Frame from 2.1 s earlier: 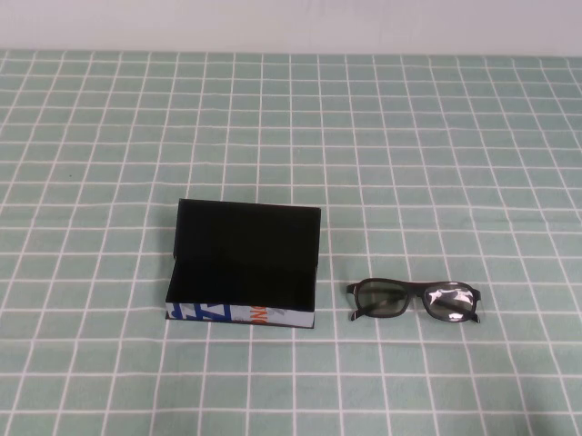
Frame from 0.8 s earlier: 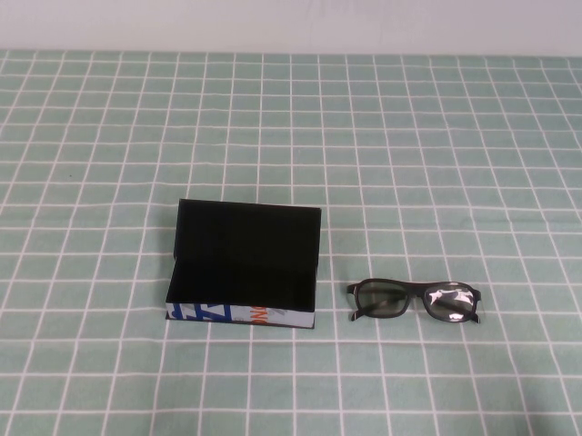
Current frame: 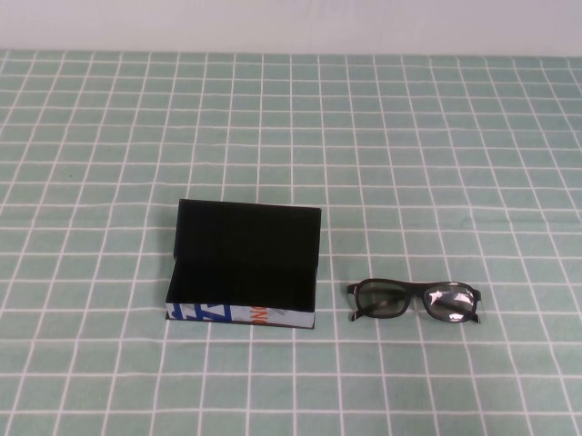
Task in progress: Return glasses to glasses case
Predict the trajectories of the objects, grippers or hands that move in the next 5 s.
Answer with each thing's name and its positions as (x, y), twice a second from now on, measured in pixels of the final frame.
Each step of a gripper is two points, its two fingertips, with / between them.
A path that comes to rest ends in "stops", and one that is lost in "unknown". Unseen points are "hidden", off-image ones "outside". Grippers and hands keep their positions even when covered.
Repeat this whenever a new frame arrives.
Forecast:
black sunglasses: (414, 300) (414, 300) (414, 300) (414, 300) (414, 300) (414, 300) (414, 300) (414, 300) (414, 300) (421, 299) (373, 186)
robot's left gripper: outside outside outside outside outside outside (35, 204)/(35, 204) (38, 210)/(38, 210) (37, 211)/(37, 211) (35, 211)/(35, 211) (22, 214)/(22, 214)
robot's right gripper: outside outside outside outside (499, 193)/(499, 193) (492, 199)/(492, 199) (441, 238)/(441, 236) (414, 277)/(420, 255) (409, 300)/(415, 282) (412, 294)/(413, 292) (368, 184)/(369, 182)

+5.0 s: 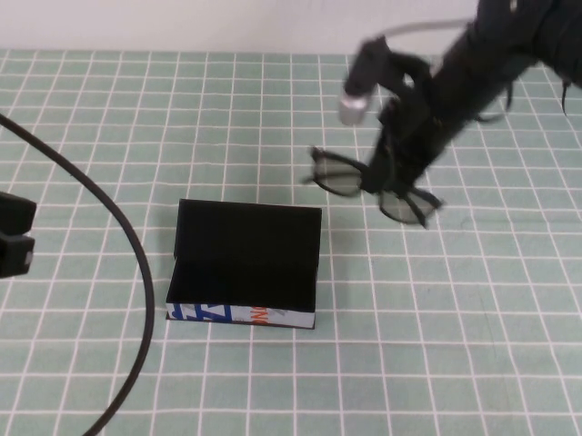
black sunglasses: (373, 186) (244, 259) (245, 273) (246, 284) (246, 290) (246, 290) (246, 290) (245, 292) (244, 295) (243, 298) (243, 300)
black glasses case with printed side: (245, 263) (245, 263) (245, 263) (245, 263) (245, 263) (245, 263) (245, 263) (245, 266) (245, 269) (245, 273) (242, 287)
robot's left gripper: (22, 214)/(22, 214) outside outside outside (1, 216)/(1, 216) (152, 335)/(152, 335) (219, 348)/(219, 348) (232, 336)/(232, 336) (223, 330)/(223, 330) (221, 329)/(221, 329) (215, 328)/(215, 328)
robot's right gripper: (368, 184)/(369, 182) (239, 251)/(239, 249) (242, 276)/(242, 273) (239, 275)/(240, 269) (235, 269)/(237, 259) (254, 161)/(254, 161) (263, 152)/(263, 152) (267, 192)/(267, 192) (266, 218)/(266, 218) (236, 204)/(236, 204) (217, 238)/(217, 238)

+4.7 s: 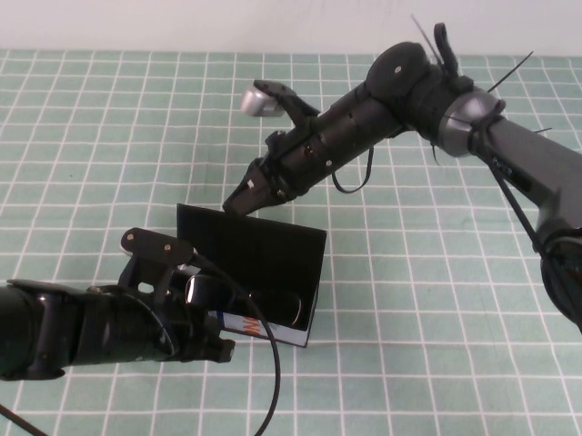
black glasses case with printed side: (245, 274) (240, 296) stops
robot's left gripper: (218, 329)/(218, 329) (215, 328)/(215, 328) (215, 329)/(215, 329) (260, 280)/(260, 280) (176, 385)/(176, 385) (45, 146)/(45, 146) (69, 323)/(69, 323) (49, 298)/(49, 298) (48, 295)/(48, 295) (7, 286)/(7, 286) outside
robot's right gripper: (232, 210)/(232, 210) (201, 259)/(201, 259) (207, 278)/(207, 278) (256, 98)/(256, 98) (295, 37)/(295, 37) (506, 199)/(507, 199) outside outside stops

